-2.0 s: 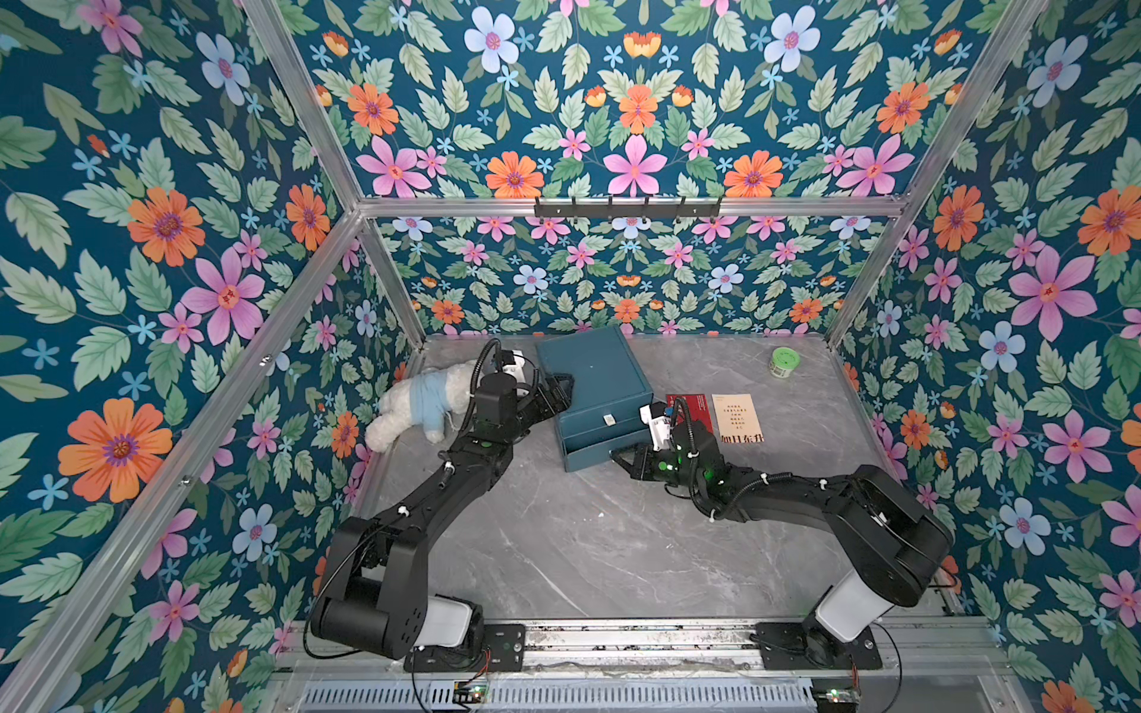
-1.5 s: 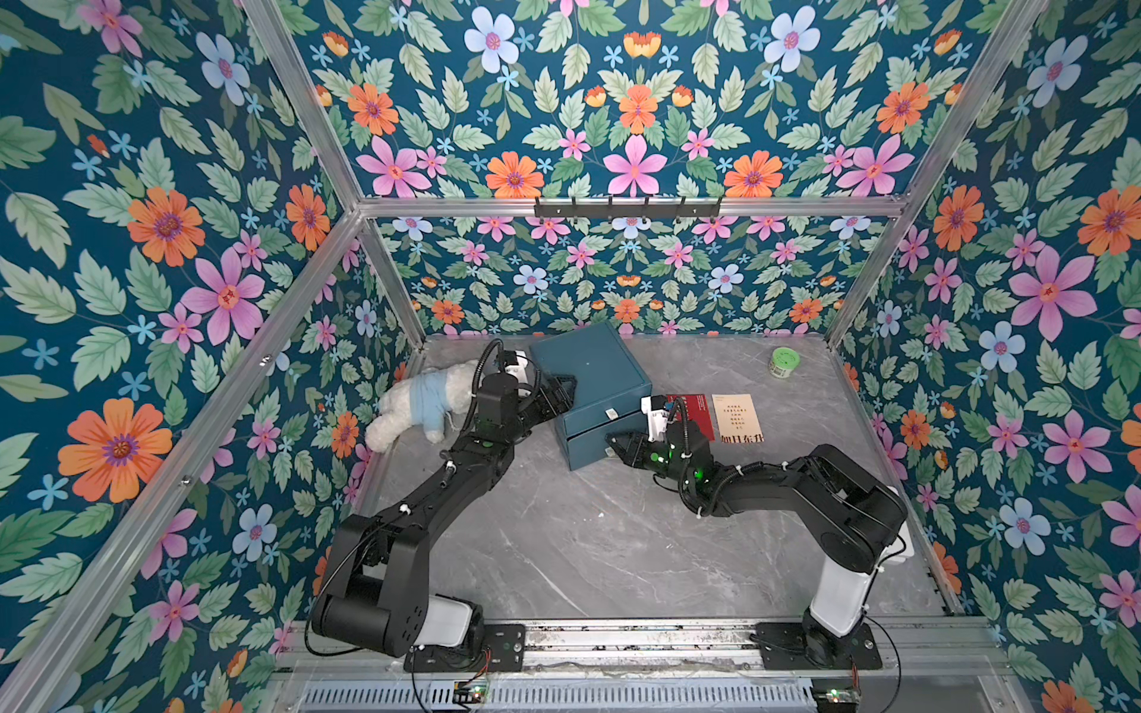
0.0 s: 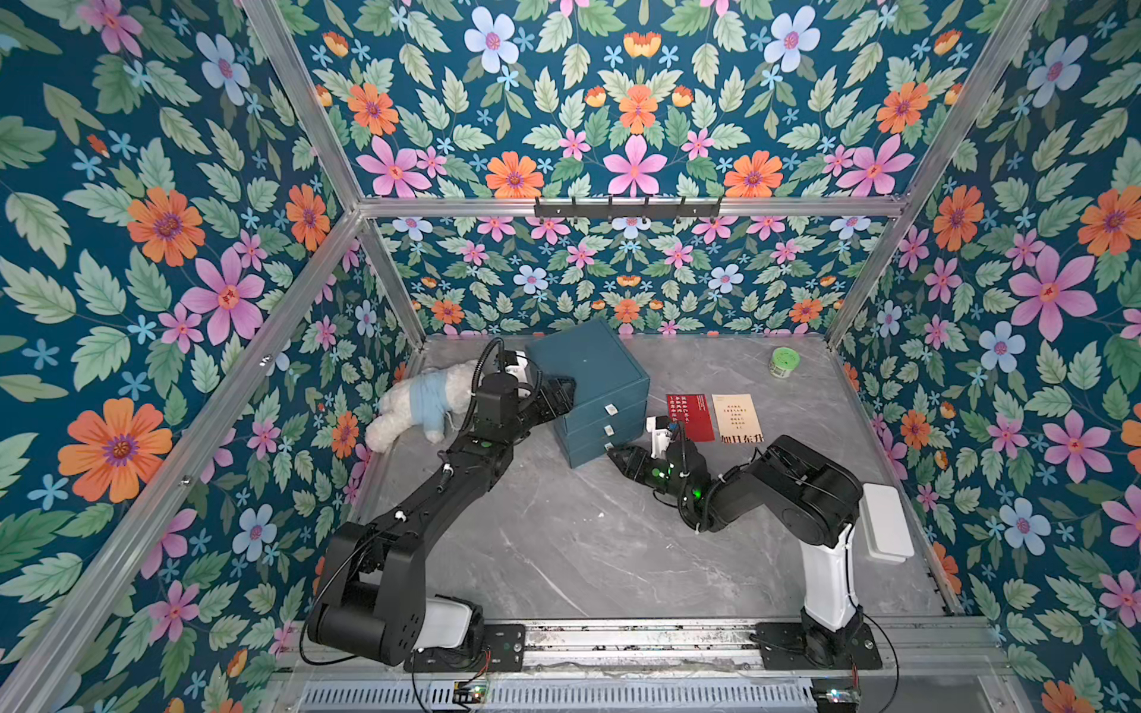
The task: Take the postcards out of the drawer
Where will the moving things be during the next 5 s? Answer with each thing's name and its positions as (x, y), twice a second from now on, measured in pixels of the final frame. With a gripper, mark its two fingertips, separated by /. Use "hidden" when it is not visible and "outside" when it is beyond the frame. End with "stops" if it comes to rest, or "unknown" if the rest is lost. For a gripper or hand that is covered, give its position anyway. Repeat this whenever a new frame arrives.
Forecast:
teal drawer with white tab: (597, 437) (597, 437) (606, 449) (619, 469) (620, 473) stops
red DREAM postcard: hidden hidden (597, 446) (608, 471) stops
robot's left gripper: (541, 394)/(573, 382) (540, 393)/(572, 381) (539, 393)/(572, 381) (538, 393)/(571, 381) (535, 390)/(570, 378) (511, 400)/(550, 389) (507, 458)/(545, 446) (520, 481)/(554, 469) (529, 481)/(561, 471) stops
robot's right gripper: (610, 451)/(617, 455) (612, 445)/(612, 445) (625, 468)/(625, 468) (640, 499)/(640, 499) (644, 505)/(650, 508) (649, 478)/(660, 482) (637, 462)/(653, 465) (618, 466)/(635, 468) (625, 468)/(644, 469) (614, 469)/(629, 472) (610, 464)/(618, 468)

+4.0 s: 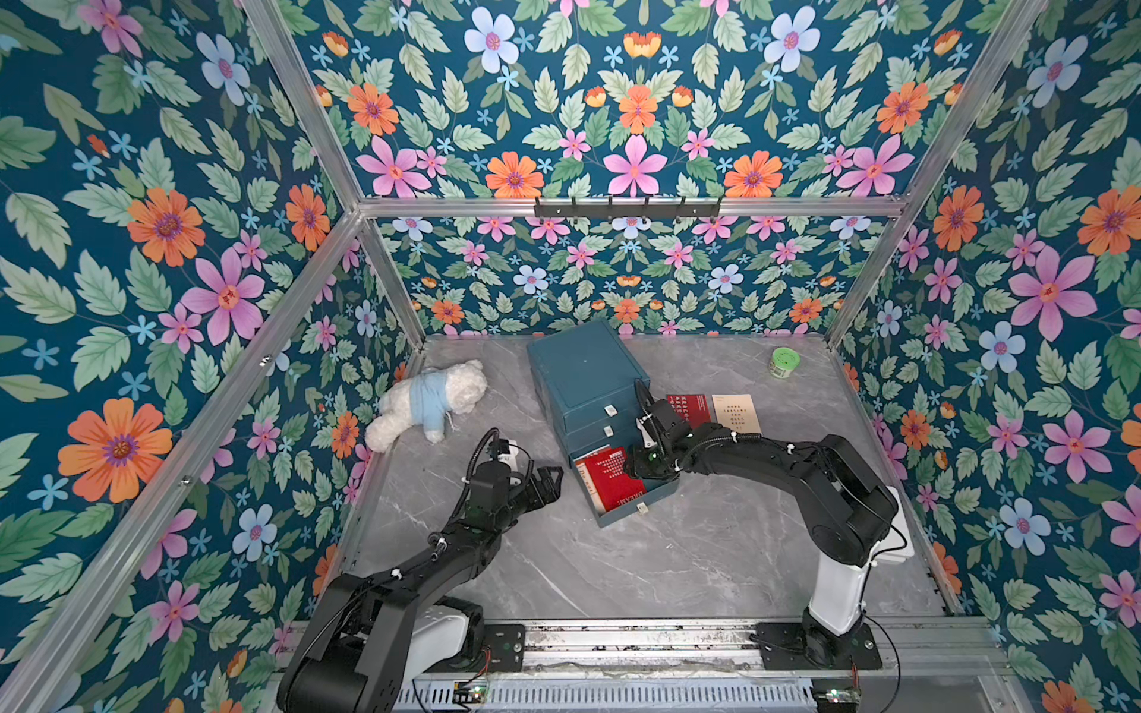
red DREAM postcard: (611, 476) (610, 475) (609, 474) (607, 473) (609, 468) (634, 463) (682, 466) (707, 491) stops
robot's left gripper: (529, 481)/(561, 471) (532, 479)/(562, 468) (536, 477)/(567, 465) (537, 476)/(568, 464) (535, 470)/(566, 458) (542, 470)/(574, 459) (550, 472)/(582, 459) (547, 468)/(580, 454) (545, 468)/(579, 454) (541, 472)/(575, 457) (541, 478)/(572, 465)
robot's right gripper: (625, 468)/(644, 469) (614, 469)/(629, 472) (610, 464)/(618, 468) (612, 463)/(612, 463) (617, 454)/(617, 454) (640, 454)/(640, 454) (702, 453)/(703, 453) (719, 488)/(719, 488) (718, 494)/(723, 497) (726, 470)/(738, 477) (666, 451)/(679, 453)

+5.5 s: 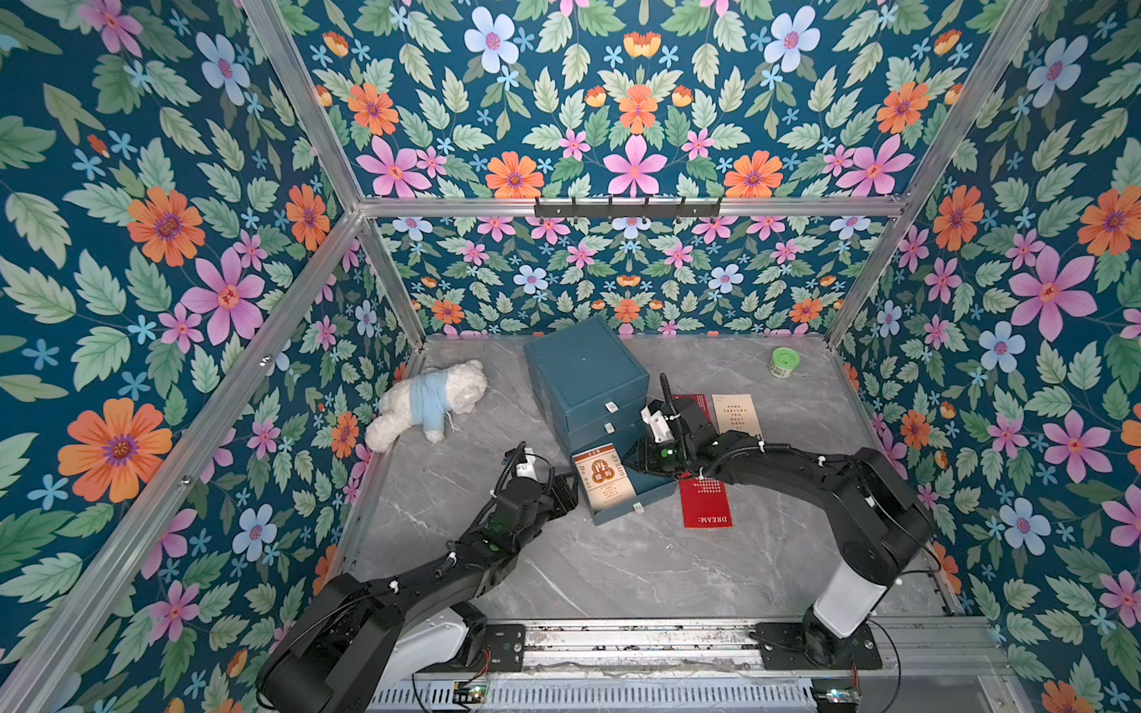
cream postcard with red circles: (606, 478) (608, 478) (604, 476) (605, 474) (610, 463) (609, 460) (635, 456) (693, 450) (728, 473) (745, 494) (763, 501)
robot's left gripper: (551, 485)/(576, 476) (563, 484)/(584, 476) (568, 483)/(589, 474) (568, 482)/(589, 473) (569, 478)/(590, 469) (564, 478)/(587, 468) (557, 469)/(583, 459) (558, 462)/(589, 452) stops
robot's right gripper: (623, 460)/(635, 462) (619, 463)/(632, 465) (611, 467)/(623, 469) (609, 466)/(619, 471) (607, 459)/(611, 463) (614, 457)/(615, 457) (639, 457)/(639, 457) (705, 451)/(705, 451) (735, 482)/(735, 482) (757, 490)/(758, 490) (781, 499)/(782, 499)

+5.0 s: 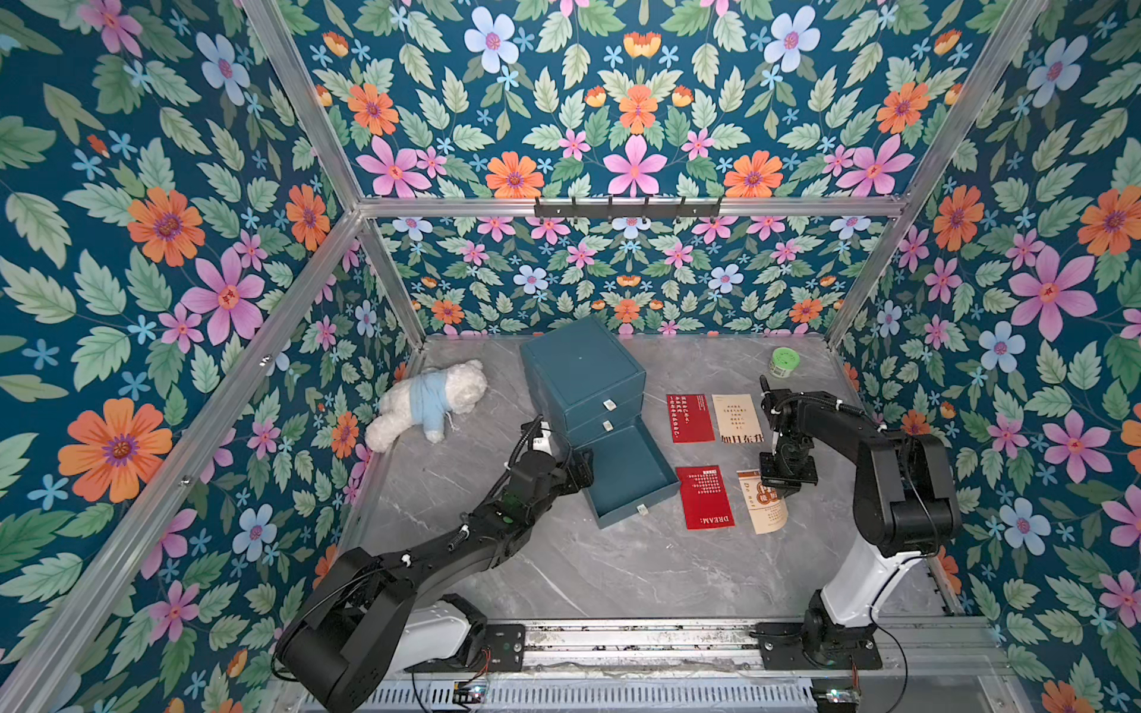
teal drawer with white tab: (624, 474) (624, 474) (624, 474) (624, 474) (620, 474) (619, 472) (617, 467) (610, 456) (602, 444) (596, 434) (594, 430)
robot's left gripper: (555, 460)/(590, 452) (554, 460)/(590, 452) (544, 459)/(580, 450) (532, 463)/(568, 449) (519, 468)/(554, 449) stops
robot's right gripper: (781, 499)/(782, 499) (784, 480)/(803, 481) (725, 482)/(745, 484) (658, 511)/(672, 513) (633, 509)/(647, 512) (639, 510)/(640, 510) (638, 499)/(639, 499) (633, 481)/(633, 481) (621, 459)/(621, 459) (610, 443)/(612, 443) (603, 439)/(616, 441)

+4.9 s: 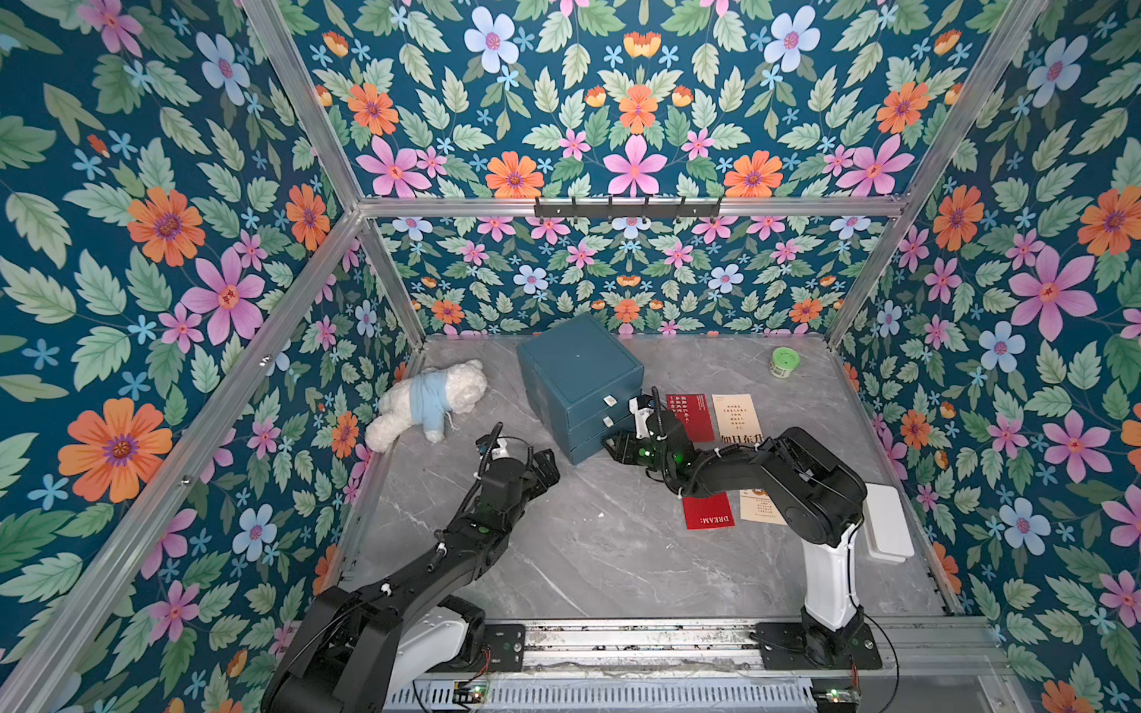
robot's left gripper: (516, 472)/(550, 453) (502, 457)/(537, 437) (458, 436)/(501, 418) (428, 451)/(471, 435) (436, 444)/(480, 433) (443, 440)/(487, 431) (443, 440)/(487, 431) (443, 440)/(487, 430) (443, 440)/(487, 430) (464, 435)/(467, 434) (443, 439)/(487, 430)
robot's right gripper: (603, 439)/(614, 440) (622, 440)/(636, 441) (729, 424)/(757, 428) (798, 461)/(835, 473) (787, 438)/(825, 444) (775, 440)/(812, 443) (761, 433)/(803, 437) stops

